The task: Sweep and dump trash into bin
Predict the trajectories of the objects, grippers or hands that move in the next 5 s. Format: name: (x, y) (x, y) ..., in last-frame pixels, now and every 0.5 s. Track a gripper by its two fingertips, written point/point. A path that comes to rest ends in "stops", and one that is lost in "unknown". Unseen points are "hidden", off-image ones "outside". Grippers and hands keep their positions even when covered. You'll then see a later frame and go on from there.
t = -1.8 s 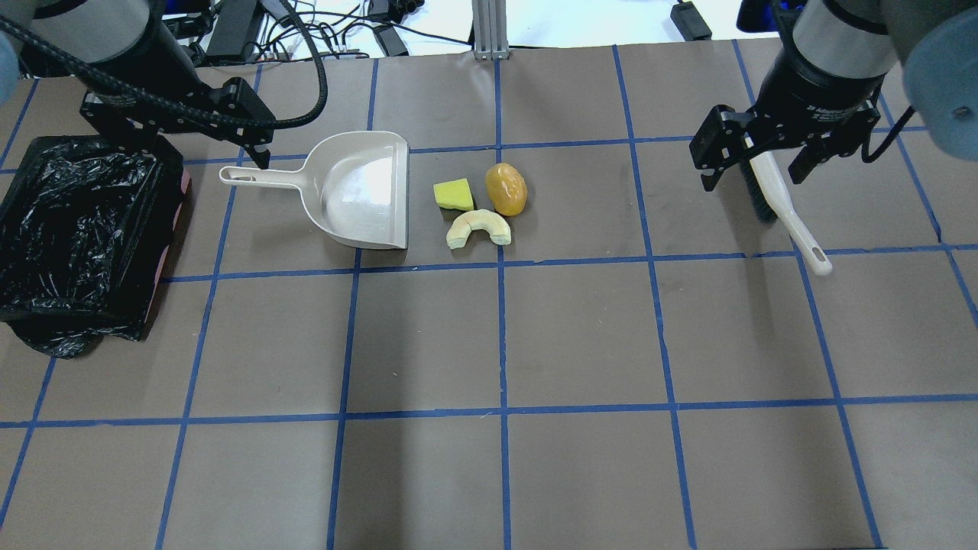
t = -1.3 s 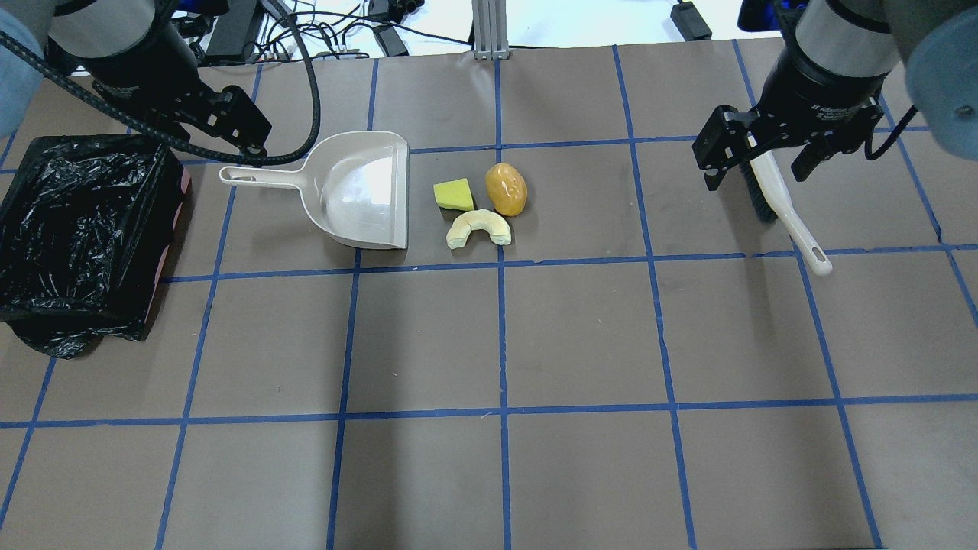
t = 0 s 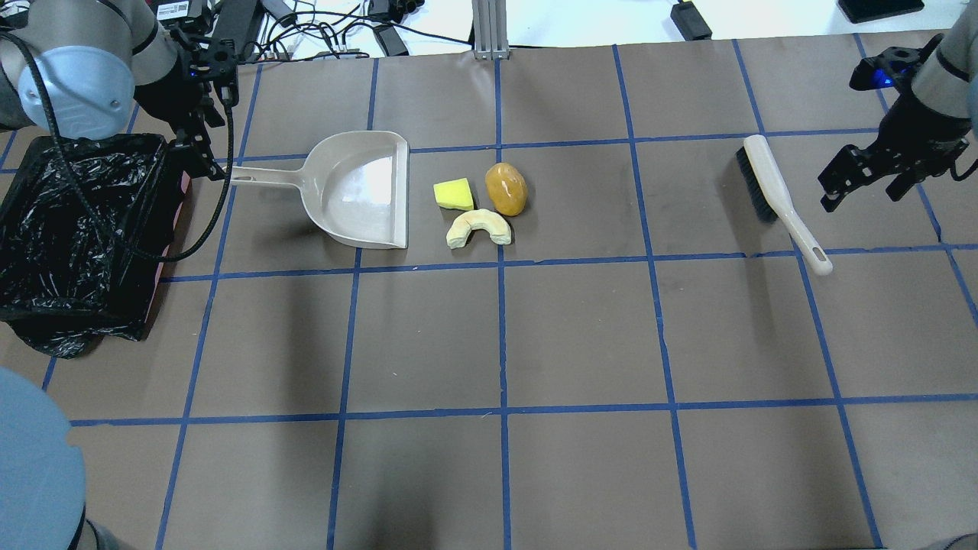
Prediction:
white brush with black bristles: (779, 199) (779, 199) (779, 199) (779, 199) (779, 199) (779, 199) (781, 195) (780, 189) (739, 179) (673, 181) (616, 185)
robot's left gripper: (221, 130)/(222, 179) (250, 141)/(241, 187) (258, 145)/(250, 188) (261, 153)/(253, 195) (263, 160)/(255, 197) (263, 169)/(258, 191) (262, 172)/(259, 187) (263, 176)/(259, 191) (262, 177)/(258, 192) (263, 177)/(259, 192) (270, 176)/(267, 191)
robot's right gripper: (827, 208)/(888, 198) (800, 232)/(854, 225) (783, 244)/(835, 240) (780, 256)/(822, 252) (790, 256)/(820, 254) (791, 255)/(818, 253) (796, 254)/(812, 253) (795, 246)/(811, 244) (750, 236)/(767, 235) (674, 236)/(691, 237) (602, 241)/(619, 244)

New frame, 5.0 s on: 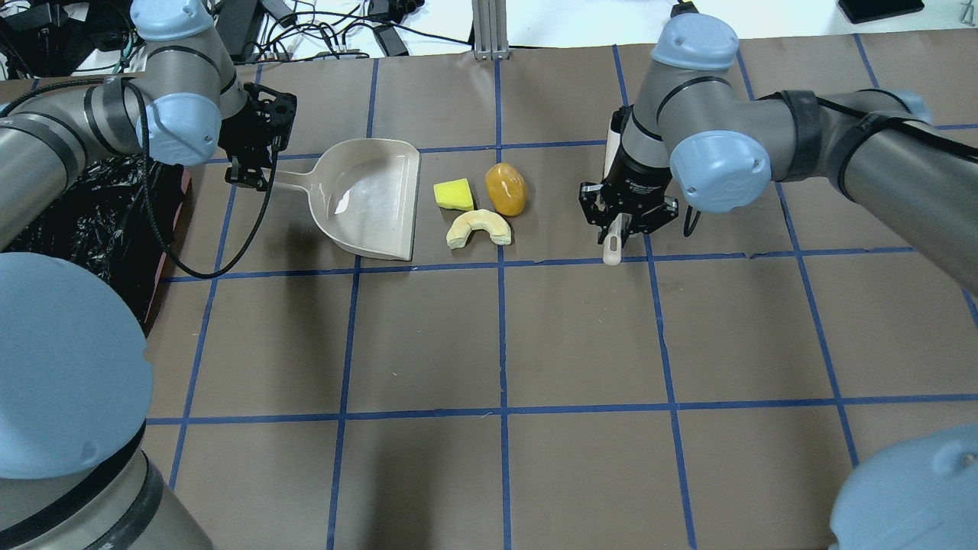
white brush with black bristles: (616, 185) (566, 210) (535, 236) (508, 245) (474, 240) (436, 231) (405, 233) (368, 236) (362, 225) (372, 208) (431, 190)
yellow sponge piece: (454, 194) (454, 194) (454, 194) (446, 194) (429, 188) (401, 178) (383, 177) hidden hidden hidden (365, 179)
orange-brown potato: (506, 188) (506, 188) (505, 188) (488, 186) (475, 185) hidden hidden (431, 163) hidden hidden hidden
pale curved bread piece: (478, 228) (478, 228) (478, 228) (466, 225) (443, 217) (414, 207) (393, 207) hidden hidden hidden (362, 217)
robot's right gripper: (602, 241)/(618, 244) (551, 264)/(567, 268) (518, 292)/(534, 295) (495, 306)/(512, 310) (458, 295)/(475, 300) (418, 284)/(434, 289) (383, 286)/(399, 291) (341, 286)/(358, 292) (321, 282)/(338, 289) (344, 259)/(362, 267) (423, 245)/(440, 249)

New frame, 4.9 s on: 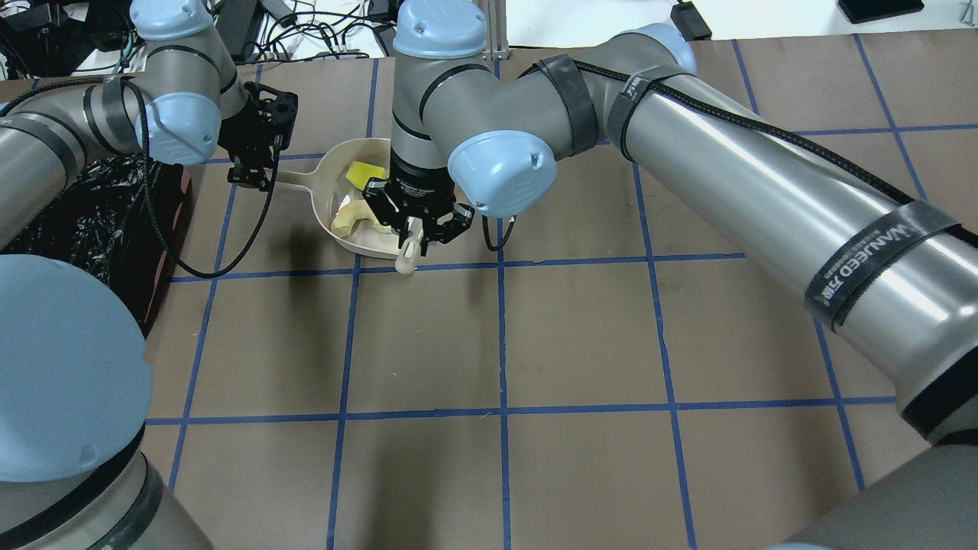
white brush with black bristles: (420, 191) (459, 188) (480, 180) (474, 176) (453, 188) (430, 201) (412, 205) (413, 201) (431, 192) (489, 166) (598, 132)
orange-brown potato: hidden (428, 165) (428, 165) (428, 165) (420, 166) (403, 167) (393, 167) (393, 167) (395, 166) (398, 161) (393, 154)
robot's right gripper: (406, 246)/(424, 251) (453, 245)/(470, 247) (472, 236)/(489, 238) (467, 232)/(483, 233) (448, 244)/(464, 245) (422, 257)/(438, 259) (400, 260)/(415, 263) (403, 256)/(419, 258) (419, 251)/(435, 253) (481, 228)/(497, 229) (591, 197)/(608, 197)

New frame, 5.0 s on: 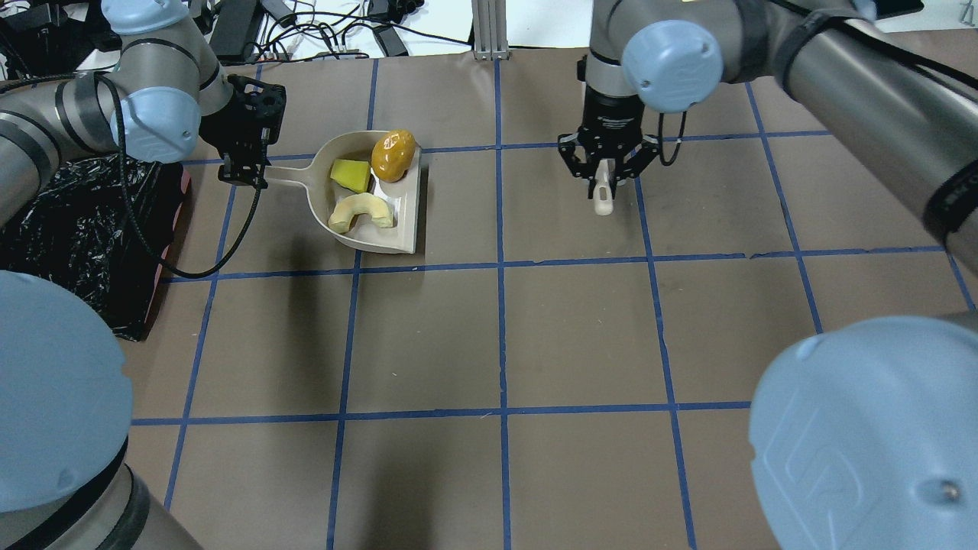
beige dustpan: (347, 189) (304, 177) (225, 172) (115, 180) (24, 204) (16, 223) (8, 242) (5, 251) (8, 250) (9, 247) (10, 243)
white brush with black bristles: (599, 131) (700, 150) (746, 163) (765, 169) (781, 177) (781, 180) (781, 182) stops
yellow sponge piece: (350, 174) (308, 163) (230, 158) (123, 164) (27, 186) hidden hidden hidden hidden hidden hidden
orange-brown potato: (393, 154) (352, 140) (277, 132) (170, 135) (72, 157) (50, 179) (27, 201) (22, 212) (29, 214) stops
pale curved bread piece: (361, 211) (320, 201) (244, 198) (135, 208) (38, 234) (22, 252) (6, 270) (0, 281) (1, 276) (5, 269) (8, 265)
robot's left gripper: (268, 173)/(264, 188) (220, 165)/(217, 181) (135, 160)/(131, 178) (2, 175)/outside outside outside outside outside outside outside outside
robot's right gripper: (592, 196)/(609, 197) (703, 206)/(721, 207) (749, 220)/(767, 220) (779, 224)/(796, 223) (792, 233)/(809, 232) (790, 235)/(807, 235) (792, 237)/(809, 237) (791, 239)/(808, 239) (788, 241)/(808, 241) (778, 236)/(828, 235) (803, 200)/(867, 197)

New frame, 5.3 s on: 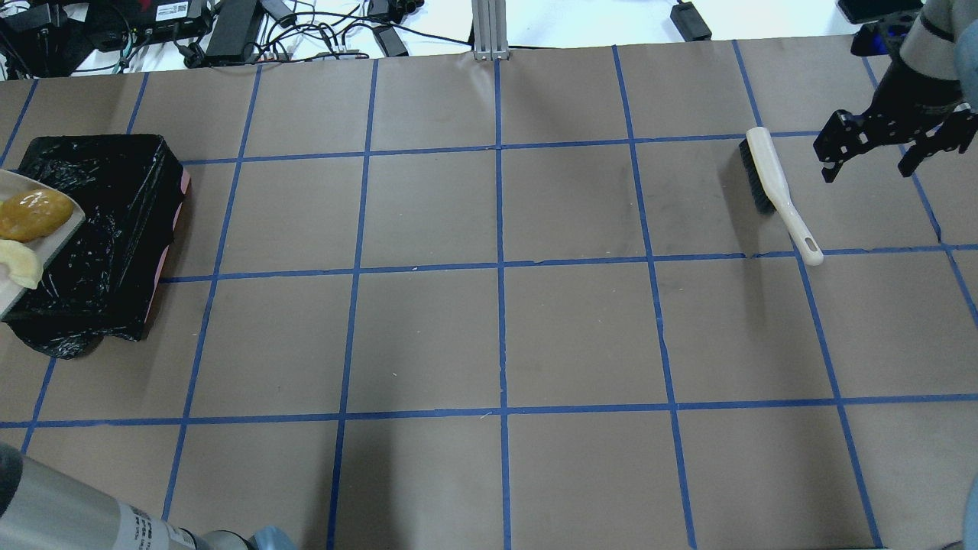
beige dustpan: (11, 240) (11, 235) (12, 231) (12, 231) (52, 215) (111, 192) (171, 169) (245, 167) (307, 178) (335, 188) (338, 191)
yellow sponge piece: hidden (0, 209) (32, 222) (75, 267) (89, 283) stops
orange-brown potato: (34, 215) (36, 213) (87, 235) (104, 242) stops
pale curved bread piece: (11, 263) (13, 261) (67, 282) hidden hidden hidden hidden hidden hidden hidden hidden
robot's left gripper: outside outside outside outside outside outside (36, 114)/(23, 133) (151, 134)/(144, 152) (235, 152)/(229, 168) (255, 163)/(250, 178) (259, 164)/(254, 179)
robot's right gripper: (828, 178)/(899, 173) (812, 154)/(890, 143) (726, 165)/(799, 150) (706, 173)/(777, 157) (677, 174)/(749, 159) (650, 177)/(724, 168) (662, 174)/(737, 167) (673, 171)/(749, 169) stops

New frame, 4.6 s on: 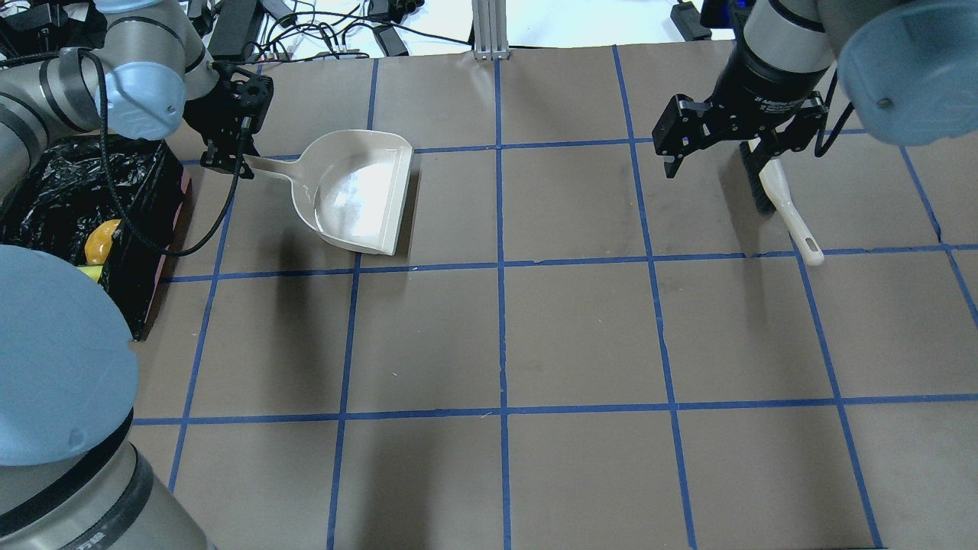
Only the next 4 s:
robot's left gripper: (256, 163)/(251, 178) (260, 164)/(254, 180) (261, 166)/(255, 181) (255, 149)/(245, 179) (250, 123)/(247, 156) (257, 111)/(272, 145) (231, 137)/(272, 158) (222, 175)/(276, 177) (205, 179)/(273, 176)

